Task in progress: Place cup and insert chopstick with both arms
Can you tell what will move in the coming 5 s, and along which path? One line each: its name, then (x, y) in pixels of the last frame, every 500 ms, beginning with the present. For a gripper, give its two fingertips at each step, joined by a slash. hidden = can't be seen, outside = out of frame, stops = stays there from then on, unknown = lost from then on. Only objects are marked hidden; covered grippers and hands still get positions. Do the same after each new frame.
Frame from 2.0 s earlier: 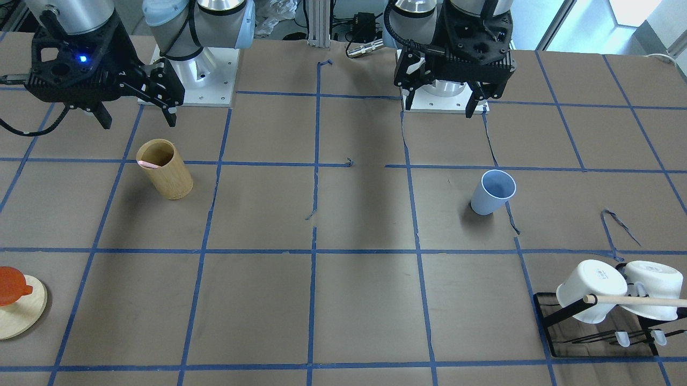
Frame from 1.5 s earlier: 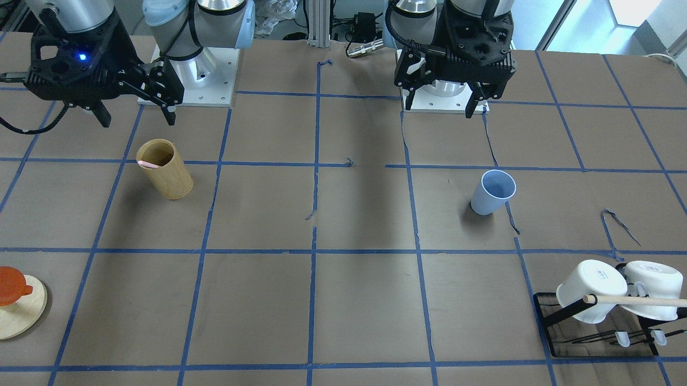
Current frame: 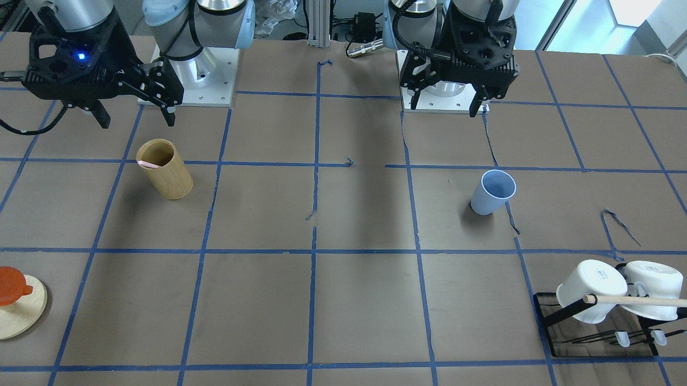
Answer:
light blue cup: (493, 192) (493, 192) (493, 192) (493, 192) (493, 192) (470, 201) (434, 217) (398, 232) (340, 259) (317, 278) (311, 279)
robot's left gripper: (469, 113)/(415, 106) (477, 115)/(423, 109) (504, 158)/(458, 148) (512, 180)/(474, 172) (497, 180)/(467, 178) (481, 185)/(474, 184) (482, 197)/(480, 197) (404, 222)/(402, 223) (320, 250)/(318, 251) (306, 266)/(299, 268) (329, 260)/(285, 268)
robot's right gripper: (170, 123)/(110, 125) (171, 125)/(111, 126) (171, 125)/(111, 126) (171, 125)/(111, 126) (171, 126)/(111, 127) (166, 143)/(109, 145) (153, 163)/(99, 165) (163, 165)/(114, 169) (174, 164)/(128, 170) (172, 163)/(128, 169) (160, 166)/(132, 169)

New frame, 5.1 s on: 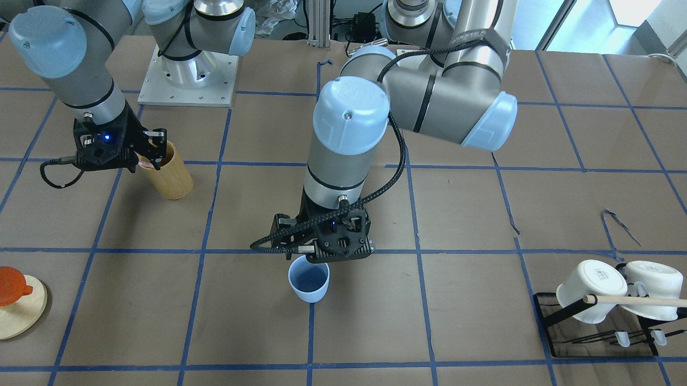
pink chopstick: (158, 170) (158, 170) (154, 168) (137, 158) (121, 149) (182, 188) (251, 233) (302, 265) (308, 264) (299, 270) (287, 271)
robot's left gripper: (338, 252)/(290, 258) (386, 170)/(335, 164) (411, 126)/(361, 116) (468, 117)/(414, 106) (479, 115)/(424, 105) (482, 111)/(426, 101) stops
robot's right gripper: (159, 166)/(133, 169) (148, 168)/(143, 168) (141, 162)/(136, 163) (115, 134)/(110, 135) (102, 135)/(97, 136) (202, 210)/(196, 211) (276, 248)/(270, 249) (300, 256)/(294, 257) (306, 254)/(301, 255) (313, 253)/(292, 257) (320, 241)/(261, 248)

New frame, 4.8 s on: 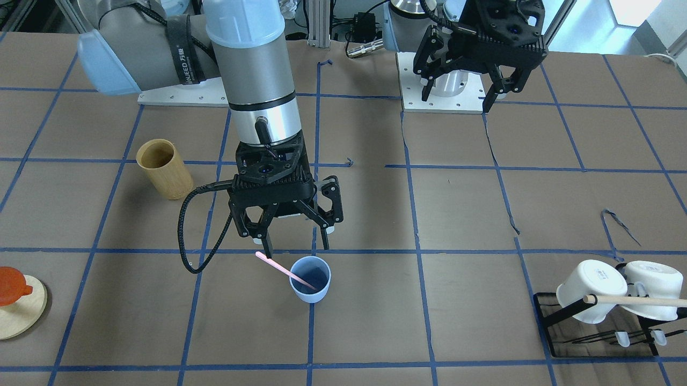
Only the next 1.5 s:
robot's right gripper: (322, 248)/(275, 255) (281, 225)/(218, 228) (203, 155)/(142, 155) (191, 122)/(132, 123)

